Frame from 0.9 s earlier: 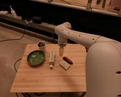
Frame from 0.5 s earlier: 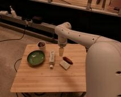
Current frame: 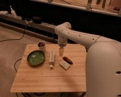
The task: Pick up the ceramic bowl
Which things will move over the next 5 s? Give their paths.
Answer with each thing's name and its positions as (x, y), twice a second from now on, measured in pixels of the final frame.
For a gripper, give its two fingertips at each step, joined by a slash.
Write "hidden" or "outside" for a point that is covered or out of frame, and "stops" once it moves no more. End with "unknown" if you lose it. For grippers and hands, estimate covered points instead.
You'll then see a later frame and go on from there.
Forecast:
robot's right gripper: (62, 56)/(63, 46) (62, 56)/(63, 46) (62, 56)/(63, 46) (62, 56)/(63, 46) (61, 59)/(57, 49) (60, 62)/(52, 53) (62, 59)/(52, 52) (61, 55)/(49, 51) (61, 55)/(48, 51) (58, 49)/(45, 48) (53, 48)/(40, 48)

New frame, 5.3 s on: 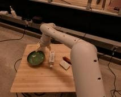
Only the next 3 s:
green ceramic bowl: (36, 58) (36, 58) (36, 58) (36, 58) (35, 58) (33, 56) (31, 55)
robot's right gripper: (50, 52)/(38, 53) (49, 53)/(37, 54) (47, 57)/(36, 58) (48, 57)/(37, 59) (45, 59)/(39, 60) (42, 60)/(41, 60) (41, 54)/(41, 54)

